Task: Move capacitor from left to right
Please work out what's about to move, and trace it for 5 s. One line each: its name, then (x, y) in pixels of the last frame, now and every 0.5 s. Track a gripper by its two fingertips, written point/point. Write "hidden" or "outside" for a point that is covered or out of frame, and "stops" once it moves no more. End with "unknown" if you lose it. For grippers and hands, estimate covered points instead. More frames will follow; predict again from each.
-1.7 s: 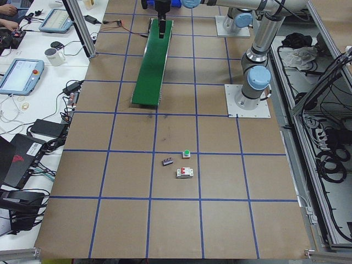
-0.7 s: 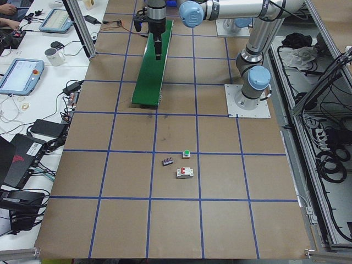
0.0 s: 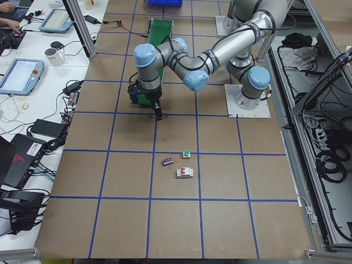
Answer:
dark cylindrical capacitor: (168, 162) (168, 162) (168, 162) (168, 162) (168, 162) (168, 162) (168, 162) (167, 161) (161, 151) (155, 141) (149, 119)
robot's left gripper: (160, 119)/(155, 106) (161, 148)/(156, 134) (161, 162)/(155, 147) (165, 165)/(159, 151) (171, 164)/(165, 150) (171, 165)/(165, 150) (170, 165)/(165, 152) (169, 164)/(166, 154) (167, 161)/(166, 156) (159, 151)/(158, 145) (145, 119)/(146, 114)

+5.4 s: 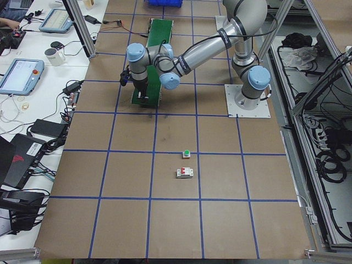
dark cylindrical capacitor: (144, 98) (144, 95) (145, 92) (146, 91) (147, 87) (148, 83) (149, 77) (150, 72) (151, 68) (152, 64) (153, 60)
robot's left gripper: (144, 102)/(145, 98) (146, 96)/(147, 92) (147, 96)/(147, 92) (145, 94)/(145, 87) (147, 84)/(148, 73) (161, 62)/(161, 51) (166, 49)/(166, 38) (162, 45)/(162, 35) (159, 44)/(159, 34) stops
robot's right gripper: outside outside outside outside outside outside (162, 11)/(163, 4) (162, 19)/(163, 13) (162, 23)/(163, 16) (162, 26)/(163, 21) (162, 27)/(163, 21)

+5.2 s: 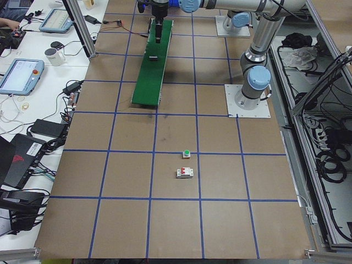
dark cylindrical capacitor: (153, 58) (154, 54) (155, 50) (156, 46) (157, 42) (158, 39) (158, 36) (159, 33) (159, 30) hidden hidden
robot's right gripper: (161, 26)/(163, 21) (161, 28)/(163, 22) (161, 28)/(162, 23) (161, 28)/(162, 23) (160, 28)/(162, 23) (160, 28)/(162, 23) (160, 28)/(162, 23) (159, 29)/(161, 24) (160, 30)/(161, 26) (160, 26)/(160, 24) (155, 5)/(155, 2)

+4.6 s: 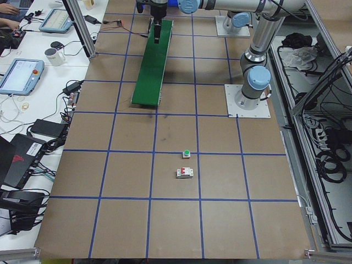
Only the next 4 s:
robot's right gripper: (158, 22)/(158, 19) outside outside outside outside outside outside outside outside

